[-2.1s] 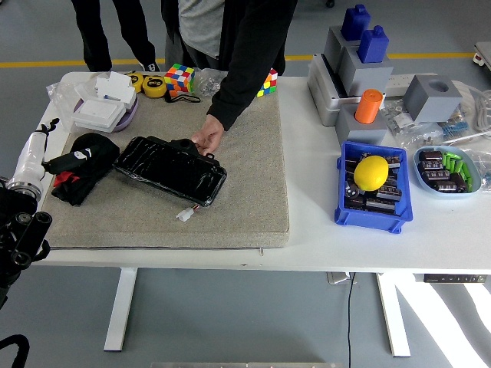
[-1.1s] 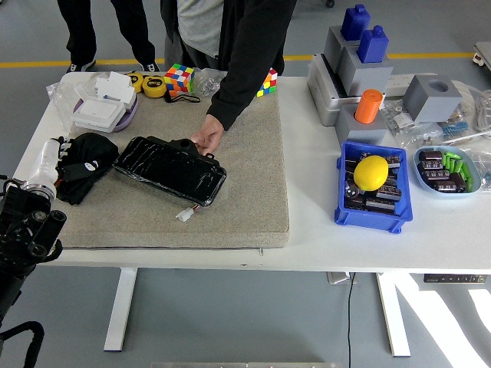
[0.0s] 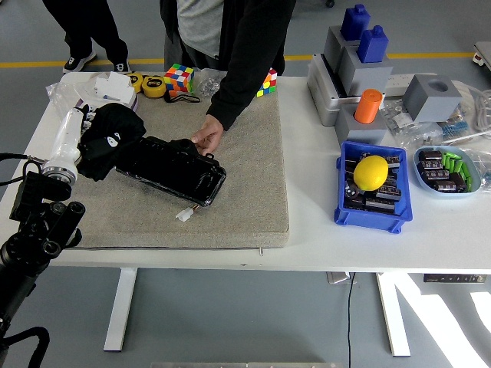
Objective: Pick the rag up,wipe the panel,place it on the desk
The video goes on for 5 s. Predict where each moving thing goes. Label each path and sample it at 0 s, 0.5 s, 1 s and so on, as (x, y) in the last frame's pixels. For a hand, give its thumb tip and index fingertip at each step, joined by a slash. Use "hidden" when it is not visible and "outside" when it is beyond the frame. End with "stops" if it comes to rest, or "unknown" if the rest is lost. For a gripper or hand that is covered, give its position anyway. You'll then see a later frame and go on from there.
black rag with red patch: (110, 140) (121, 148) (144, 155) (170, 165) (197, 178) (201, 179) (169, 160) (129, 146) (115, 148) (139, 155) (174, 164)
left hand (robot): (119, 137)/(96, 112) (132, 145)/(110, 120) (155, 153)/(138, 124) (183, 165)/(169, 133) (210, 180)/(200, 146) (215, 180)/(205, 146) (180, 159)/(165, 128) (140, 143)/(117, 117) (126, 144)/(102, 120) (150, 152)/(130, 125) (186, 163)/(171, 131)

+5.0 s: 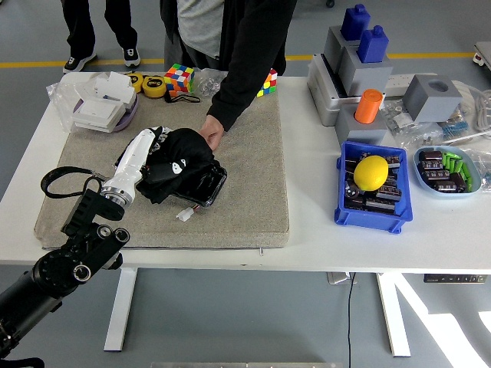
black rag with red patch: (174, 164) (199, 181) (206, 183) (177, 166) (141, 152) (116, 149) (133, 152) (168, 165) (204, 183) (197, 177) (158, 156)
left hand (robot): (186, 163)/(171, 131) (213, 182)/(203, 148) (219, 185)/(209, 150) (188, 165)/(174, 133) (151, 150)/(132, 122) (126, 146)/(104, 121) (144, 150)/(124, 123) (179, 165)/(165, 133) (217, 185)/(208, 150) (210, 178)/(199, 144) (169, 156)/(153, 125)

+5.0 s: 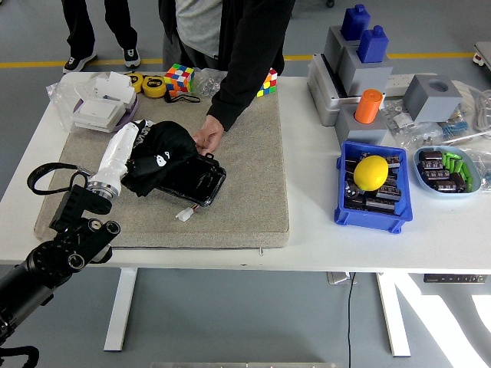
black rag with red patch: (158, 156) (122, 149) (90, 148) (80, 163) (80, 169) stops
left hand (robot): (169, 156)/(153, 125) (132, 146)/(109, 120) (100, 145)/(72, 123) (90, 160)/(63, 138) (94, 163)/(63, 138) (92, 129)/(49, 105) (50, 104)/(22, 92) (48, 102)/(22, 92) (44, 100)/(19, 90) (43, 102)/(19, 92) (41, 100)/(16, 89)

